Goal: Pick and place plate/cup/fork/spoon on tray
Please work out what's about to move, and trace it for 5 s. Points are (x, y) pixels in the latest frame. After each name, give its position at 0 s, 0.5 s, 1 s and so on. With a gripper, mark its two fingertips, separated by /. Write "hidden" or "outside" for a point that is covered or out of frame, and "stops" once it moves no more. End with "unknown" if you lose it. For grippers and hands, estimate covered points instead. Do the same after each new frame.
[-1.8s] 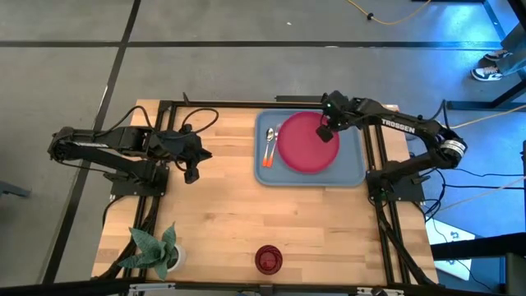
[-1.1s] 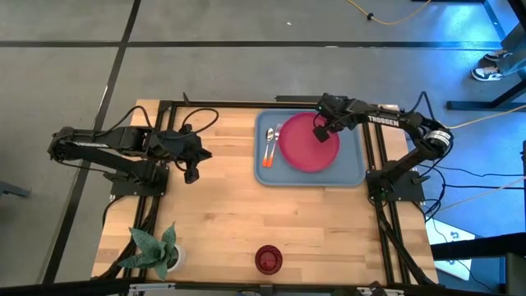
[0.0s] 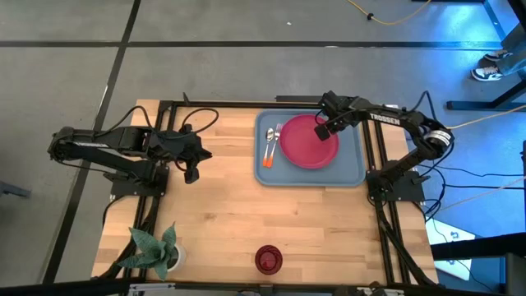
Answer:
robot's left gripper: (212, 154)/(212, 156) (212, 154)/(212, 156) (212, 156)/(212, 157) (211, 162)/(211, 164) stops
robot's right gripper: (331, 128)/(334, 127) (315, 158)/(316, 157) (307, 194)/(307, 194) (294, 212)/(294, 209) (283, 236)/(283, 233) (284, 230)/(284, 227) (276, 238)/(277, 234) (274, 243)/(275, 240) (274, 246)/(275, 243) stops

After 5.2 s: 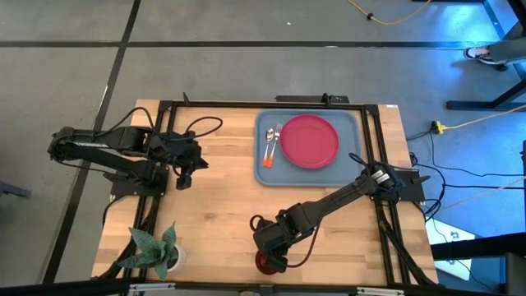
dark red translucent cup: (268, 260) (269, 260) (270, 258) (271, 254) hidden hidden hidden (339, 141) (343, 132) (351, 120) (353, 117)
robot's right gripper: (275, 249)/(276, 246) (275, 249)/(276, 246) (274, 247)/(275, 244) (273, 244)/(274, 243) (281, 230)/(281, 230) (290, 209)/(290, 208) (302, 187)/(302, 186) (337, 152)/(337, 152) (363, 128)/(364, 128) (363, 120)/(363, 120) (364, 115)/(364, 115)

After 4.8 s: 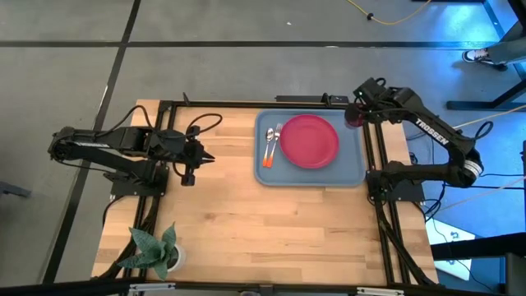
dark red translucent cup: (354, 117) (349, 117) (346, 122) stops
robot's left gripper: (215, 159)/(215, 160) (215, 159)/(215, 160) (214, 159)/(214, 160) (214, 159)/(214, 161) (214, 159)/(214, 161) (214, 159)/(214, 161) (214, 156)/(214, 158) (219, 157)/(219, 159) (226, 159)/(226, 161) stops
robot's right gripper: (367, 117)/(367, 117) (360, 115)/(360, 115) (357, 122)/(357, 122) (353, 126)/(353, 126) (355, 126)/(356, 126) (354, 125)/(357, 126) (355, 122)/(359, 122) (340, 138)/(341, 137) (322, 145)/(322, 145) (313, 153)/(313, 153) (313, 157)/(313, 157)

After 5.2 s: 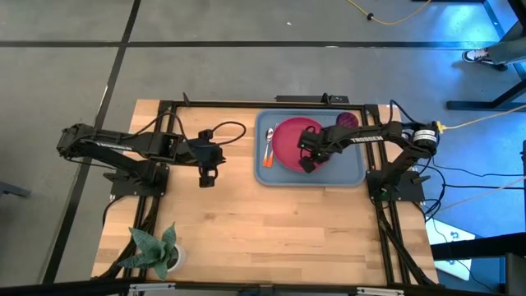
pink plate: (302, 144) (302, 145) (303, 146) (303, 146) (304, 146) (304, 146) (301, 149) (296, 153) (291, 157) (286, 162) (280, 166)
dark red translucent cup: (345, 126) (345, 126) (345, 126) (345, 126) (345, 126) (345, 126) (342, 128) (337, 132) (331, 136) (327, 140) (322, 145)
blue tray: (309, 148) (309, 148) (309, 148) (309, 148) (309, 148) (309, 148) (306, 150) (301, 154) (295, 158) (290, 163) (285, 167)
orange-handled spoon: (267, 147) (267, 147) (267, 147) (267, 147) (267, 147) (267, 147) (264, 150) (259, 154) (253, 159) (248, 163) (242, 168)
orange-handled fork: (274, 146) (274, 146) (274, 146) (274, 146) (274, 146) (274, 146) (270, 148) (265, 153) (259, 157) (254, 161) (248, 166)
robot's left gripper: (226, 159)/(226, 161) (226, 159)/(226, 161) (226, 158)/(226, 159) (241, 158)/(241, 159) (263, 165)/(263, 167) (264, 171)/(264, 171) (262, 175)/(262, 175) (255, 179)/(255, 179) (248, 188)/(248, 188) (236, 193)/(236, 193) (232, 198)/(232, 198)
robot's right gripper: (317, 158)/(317, 158) (324, 161)/(324, 161) (320, 156)/(320, 156) (336, 161)/(336, 161) (341, 170)/(342, 169) (338, 170)/(338, 170) (336, 172)/(336, 172) (330, 179)/(330, 179) (320, 186)/(320, 186) (310, 194)/(310, 193) (309, 202)/(309, 202)

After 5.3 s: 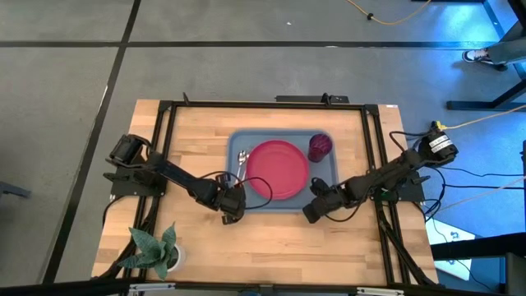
pink plate: (277, 169) (273, 178) stops
dark red translucent cup: (320, 148) (317, 155) stops
blue tray: (282, 170) (278, 178) stops
orange-handled spoon: (239, 170) (235, 178) stops
orange-handled fork: (245, 169) (241, 176) (239, 179) stops
robot's left gripper: (231, 200)/(231, 200) (227, 208)/(227, 208) (226, 209)/(226, 209) (226, 209)/(226, 209) (226, 209)/(226, 209) (226, 209)/(226, 209) (226, 209)/(226, 209) (226, 209)/(226, 209) (224, 199)/(224, 199) (214, 178)/(214, 178) (197, 164)/(197, 164)
robot's right gripper: (310, 207)/(310, 207) (305, 215)/(305, 215) (304, 216)/(304, 216) (303, 214)/(303, 214) (314, 209)/(314, 209) (315, 203)/(316, 203) (318, 199)/(318, 199) (318, 196)/(318, 196) (307, 194)/(307, 194) (318, 172)/(318, 172) (332, 159)/(332, 159)

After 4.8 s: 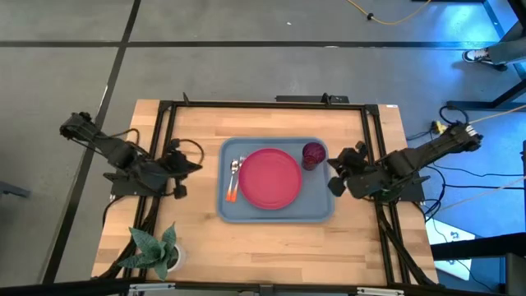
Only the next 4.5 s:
robot's left gripper: (203, 168)/(203, 168) (186, 156)/(186, 156) (178, 151)/(178, 151) (177, 151)/(177, 151) (176, 150)/(176, 150) (185, 162)/(185, 162) (195, 177)/(195, 177) (197, 190)/(197, 190) stops
robot's right gripper: (328, 162)/(328, 161) (337, 156)/(337, 155) (338, 157)/(338, 156) (341, 159)/(341, 159) (344, 159)/(344, 159) (344, 159)/(344, 159) (339, 170)/(339, 170) (337, 178)/(337, 178) (334, 182)/(334, 181) (334, 182)/(334, 181)

